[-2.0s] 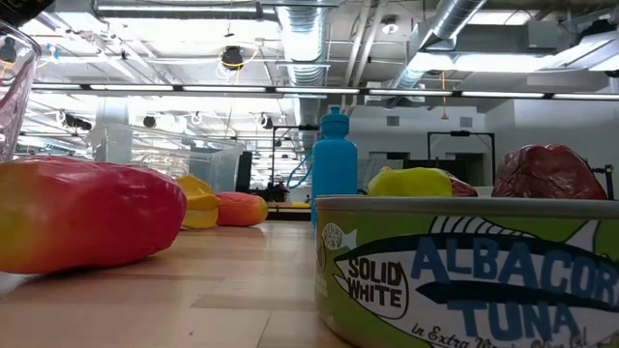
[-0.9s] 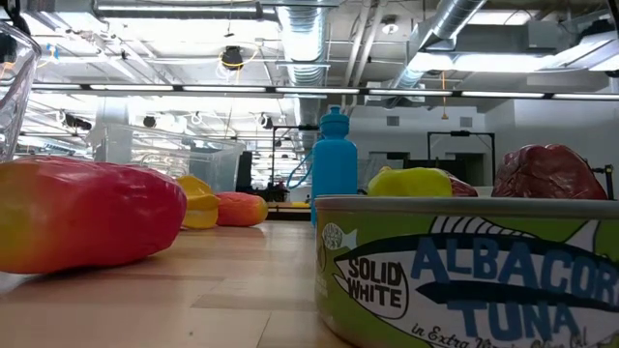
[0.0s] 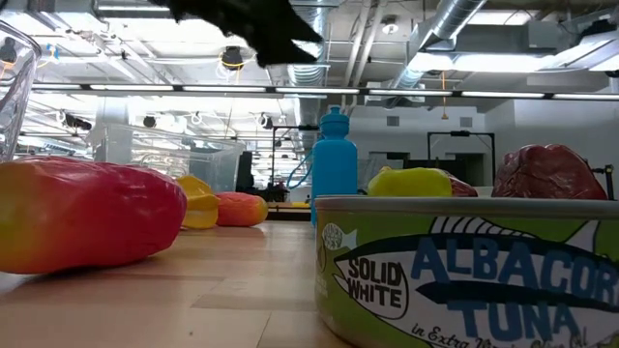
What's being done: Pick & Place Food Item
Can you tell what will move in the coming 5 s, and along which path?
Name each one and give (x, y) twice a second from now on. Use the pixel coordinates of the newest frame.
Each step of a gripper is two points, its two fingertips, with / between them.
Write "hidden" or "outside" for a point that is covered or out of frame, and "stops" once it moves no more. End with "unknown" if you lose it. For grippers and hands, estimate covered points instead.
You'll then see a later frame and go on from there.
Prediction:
robot's left gripper: (318, 61)/(323, 42) (337, 95)/(341, 81) (336, 103)/(343, 91) (339, 111)/(344, 101) (344, 116)/(348, 108) (346, 114)/(349, 110) (348, 109)/(349, 107) outside outside outside outside

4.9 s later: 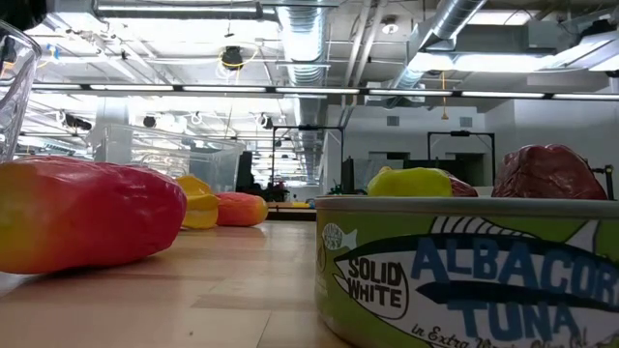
robot's left gripper: outside outside outside outside outside outside outside outside outside (193, 80)/(201, 63) (193, 126)/(208, 116)

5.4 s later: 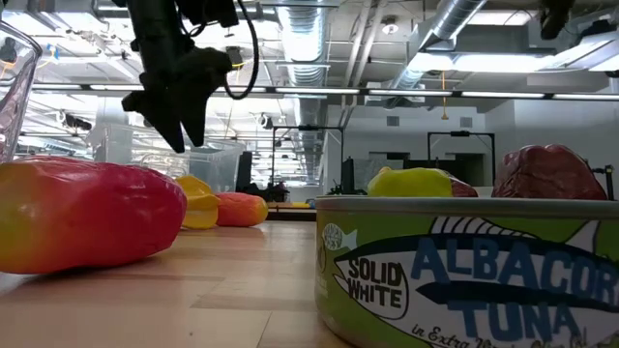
yellow starfruit: (192, 203) (192, 203) (198, 204) (206, 183) (214, 161) hidden hidden (196, 102) (182, 137) (178, 162) (178, 178)
robot's left gripper: (183, 152)/(200, 146) (180, 184)/(197, 183) (181, 189)/(187, 188) (185, 188)/(185, 188) (210, 120)/(210, 120) outside outside (185, 96)/(185, 96) (175, 131)/(176, 131) (180, 153)/(180, 153) (174, 169)/(175, 169)
robot's right gripper: outside outside/(504, 11) outside/(507, 11) (512, 24)/(511, 24) (508, 54)/(507, 55) (503, 61)/(503, 63) stops

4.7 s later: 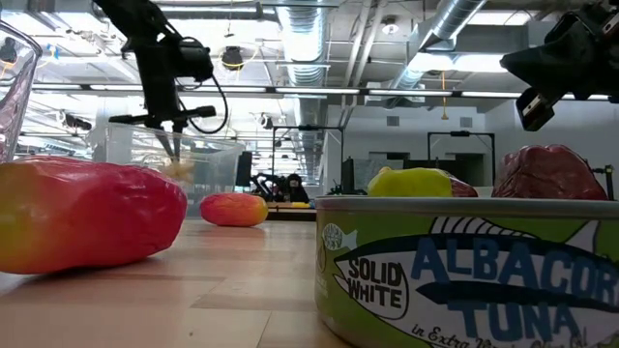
robot's left gripper: (175, 162)/(176, 162) (175, 171)/(177, 170) (188, 156)/(203, 151) (246, 47)/(254, 26) (277, 71)/(278, 48) (268, 161)/(261, 154) (250, 207)/(242, 211) (246, 213)/(240, 215) (274, 109)/(278, 89) outside outside

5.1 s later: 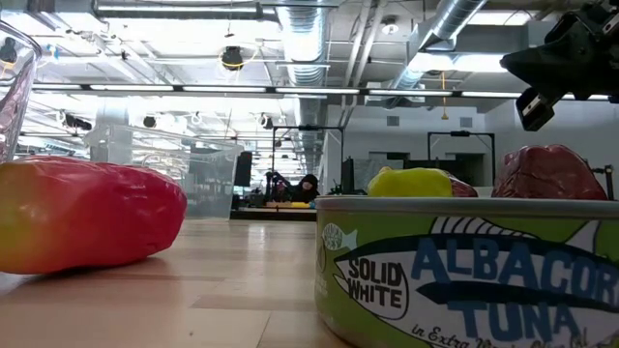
red and yellow mango: hidden (208, 40) (183, 88) (166, 115) (152, 132) (144, 143) hidden hidden hidden hidden hidden
robot's left gripper: outside (224, 18)/(237, 4) (188, 88)/(205, 85) (161, 127)/(182, 125) (145, 143)/(170, 140) (136, 145)/(165, 142) (149, 134)/(181, 126) (227, 60)/(234, 27) (167, 147)/(153, 136) (148, 190)/(119, 187) (141, 215)/(109, 217)

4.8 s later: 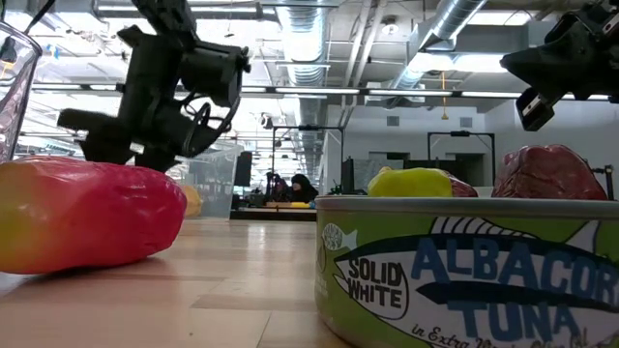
orange oblong fruit: hidden hidden (153, 184) (240, 93) hidden hidden hidden (180, 92) (172, 110) (168, 125) (165, 143)
robot's left gripper: (141, 206)/(109, 206) (139, 216)/(116, 218) (149, 212)/(136, 213) (278, 81)/(277, 62) outside outside (209, 29)/(219, 27) (211, 90)/(211, 87) (195, 109)/(191, 105) (183, 127)/(177, 122) (183, 149)/(176, 144)

